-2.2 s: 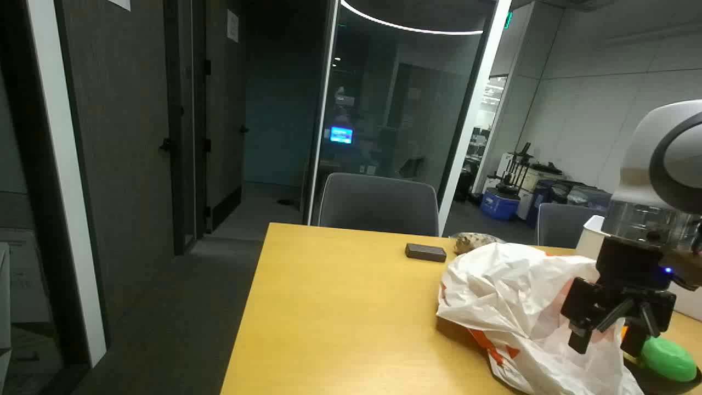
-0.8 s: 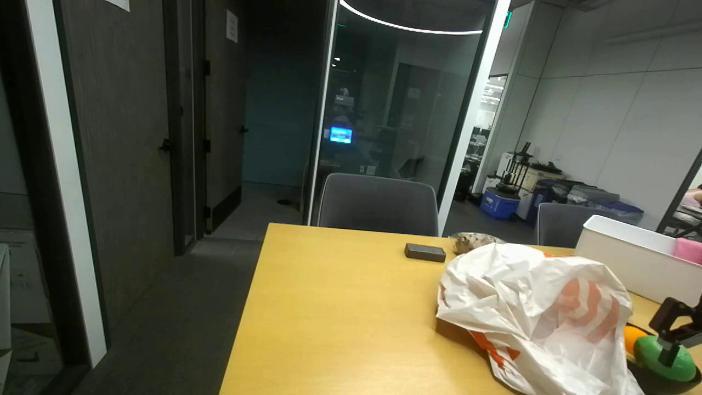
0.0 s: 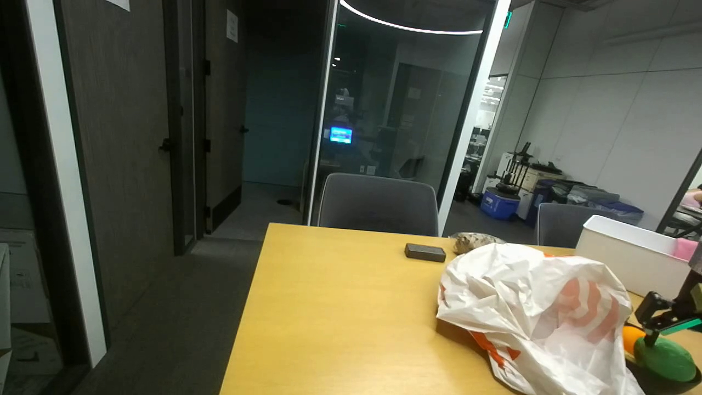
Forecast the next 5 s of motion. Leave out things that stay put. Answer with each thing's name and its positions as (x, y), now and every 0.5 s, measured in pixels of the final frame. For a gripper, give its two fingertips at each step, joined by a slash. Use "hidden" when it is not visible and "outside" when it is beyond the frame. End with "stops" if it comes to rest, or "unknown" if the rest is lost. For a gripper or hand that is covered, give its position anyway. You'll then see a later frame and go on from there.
green apple: (666, 359) (666, 361) (672, 340) (675, 319) (617, 312) (592, 303) (574, 293) (546, 311) (530, 325) stops
gripper: outside/(650, 345) (689, 373)/(635, 356) (693, 365)/(638, 346) outside/(653, 314) (642, 320)/(601, 306) (593, 339)/(553, 332) (572, 303)/(533, 296) (595, 295)/(547, 286) (574, 324)/(529, 309) (630, 324)/(585, 300) outside/(668, 303)

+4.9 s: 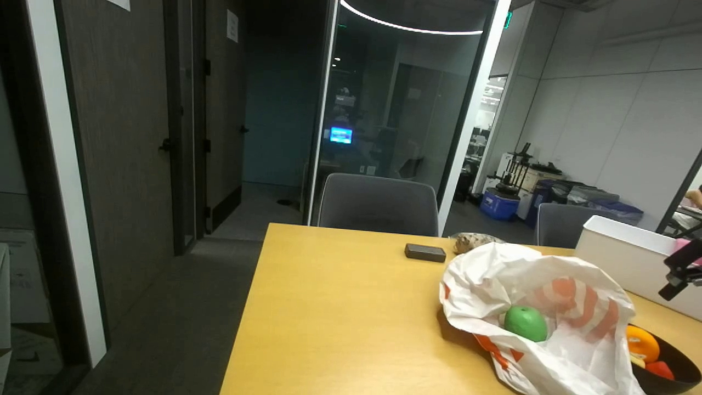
orange fruit: (637, 345) (637, 345) (637, 345) (638, 343) (638, 341) (654, 319) (671, 293) (633, 308) (595, 322) (559, 333) (547, 298)
gripper: outside/(666, 301) (692, 338)/(635, 304) (685, 352)/(630, 321) (668, 353)/(617, 324) (656, 357)/(614, 333) (664, 342)/(621, 319) (697, 307)/(647, 284) (682, 277)/(635, 256) (592, 299)/(557, 280) (580, 339)/(541, 326) (567, 305)/(530, 292)

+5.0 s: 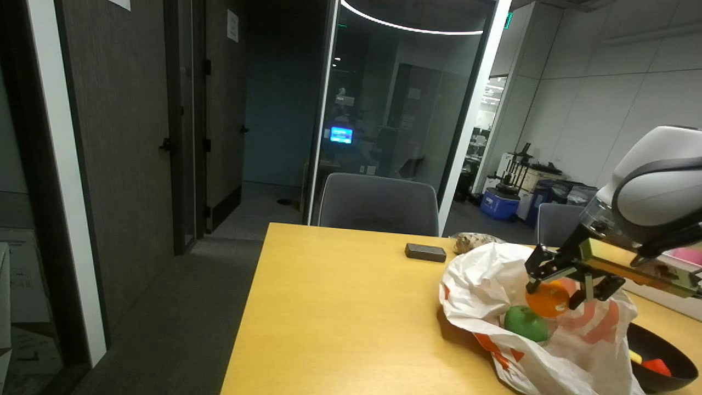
orange fruit: (547, 298) (547, 300) (535, 309) (516, 316) stops
yellow bottle with orange cap: (627, 358) (627, 358) (627, 358) (627, 358) (627, 358) (627, 358) (627, 358) (627, 358) (627, 357) (624, 349) (619, 332)
gripper: (567, 305)/(530, 292) (566, 305)/(528, 293) (572, 307)/(527, 291) (593, 297)/(550, 278) (689, 300)/(638, 267) (699, 330)/(641, 293) (681, 349)/(625, 316) (665, 362)/(611, 331) (643, 365)/(595, 336) (634, 365)/(596, 342) (630, 353)/(602, 335)

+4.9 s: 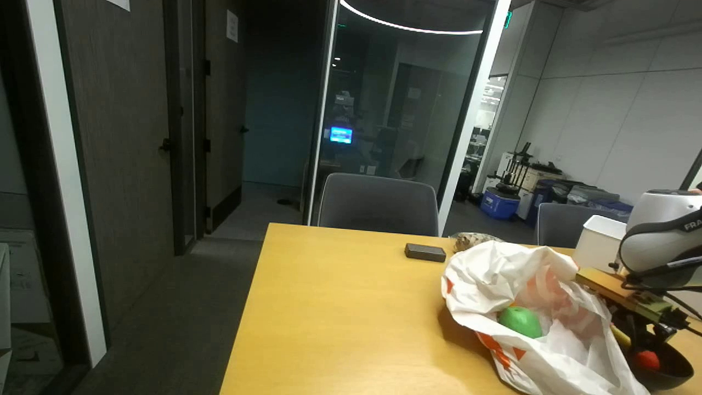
yellow bottle with orange cap: (616, 336) (634, 307) (650, 278) (612, 275) (560, 300) (555, 308) (551, 313) (543, 325) (540, 328) stops
gripper: (629, 356)/(601, 338) (643, 327)/(614, 309) (668, 294)/(633, 276) (627, 282)/(596, 267) (582, 333)/(552, 322) (573, 326)/(543, 317) (568, 323)/(539, 314) (579, 320)/(533, 303) (596, 298)/(550, 274) (682, 303)/(630, 267) (690, 335)/(635, 296)

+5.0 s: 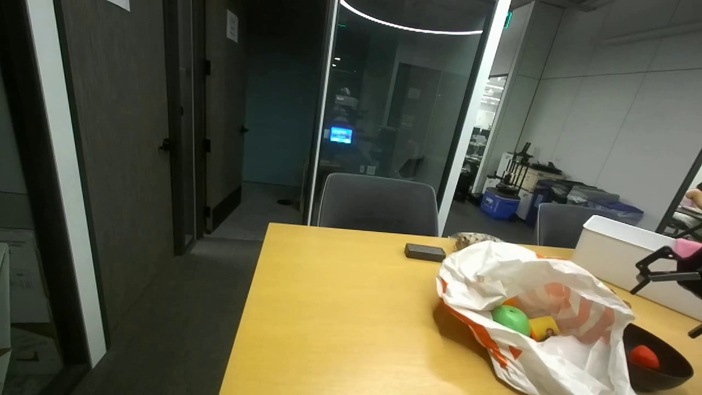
red strawberry: (644, 358) (644, 358) (644, 358) (644, 358) (644, 358) (644, 350) (643, 335) (663, 282) (602, 258) (547, 291) (548, 314)
gripper: (690, 335)/(635, 296) (669, 362)/(618, 325) (669, 373)/(621, 338) (666, 375)/(622, 341) (668, 379)/(627, 346) (655, 374)/(631, 353) (653, 348)/(633, 331) (677, 294)/(651, 276) (615, 271)/(589, 254) (555, 312)/(530, 297) (561, 321)/(537, 310)

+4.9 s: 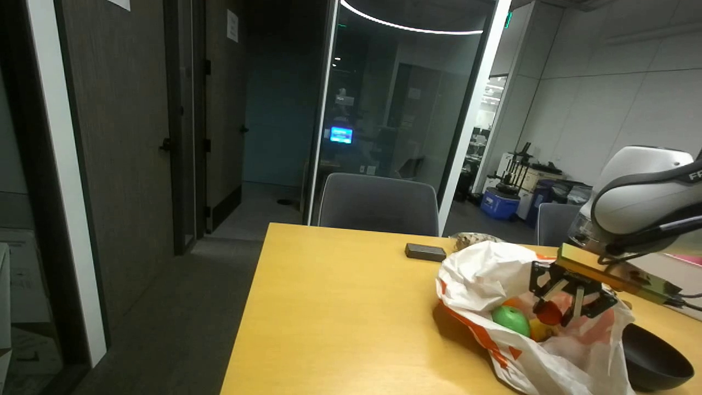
red strawberry: (548, 313) (545, 326) (541, 338) stops
gripper: (561, 323)/(536, 311) (565, 324)/(530, 308) (584, 312)/(538, 292) (631, 278)/(594, 245) (676, 268)/(640, 231) (644, 275)/(607, 246) (638, 311)/(598, 287) (606, 299)/(570, 278) (593, 310)/(557, 291) (582, 308)/(562, 298) (575, 305)/(571, 302)

